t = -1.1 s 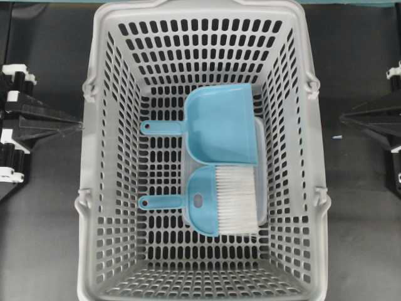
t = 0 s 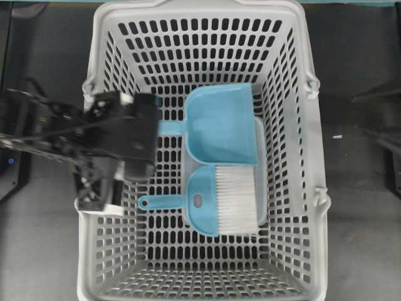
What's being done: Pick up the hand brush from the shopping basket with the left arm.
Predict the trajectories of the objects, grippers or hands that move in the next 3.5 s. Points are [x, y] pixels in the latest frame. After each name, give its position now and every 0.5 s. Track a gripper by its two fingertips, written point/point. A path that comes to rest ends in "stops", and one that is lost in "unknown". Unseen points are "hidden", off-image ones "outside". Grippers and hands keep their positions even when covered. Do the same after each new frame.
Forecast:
blue hand brush: [207, 201] [207, 201] [207, 201] [209, 198] [212, 194] [215, 191] [216, 185] [217, 182]
left gripper: [119, 128]/[110, 179] [154, 152]/[149, 200] [164, 178]/[163, 216] [162, 179]/[161, 210] [160, 181]/[159, 203] [159, 182]/[157, 196] [156, 176]/[155, 192] [155, 173]/[154, 189]
right gripper: [352, 99]/[358, 128] [351, 95]/[355, 134] [351, 95]/[355, 134] [350, 96]/[354, 135] stops

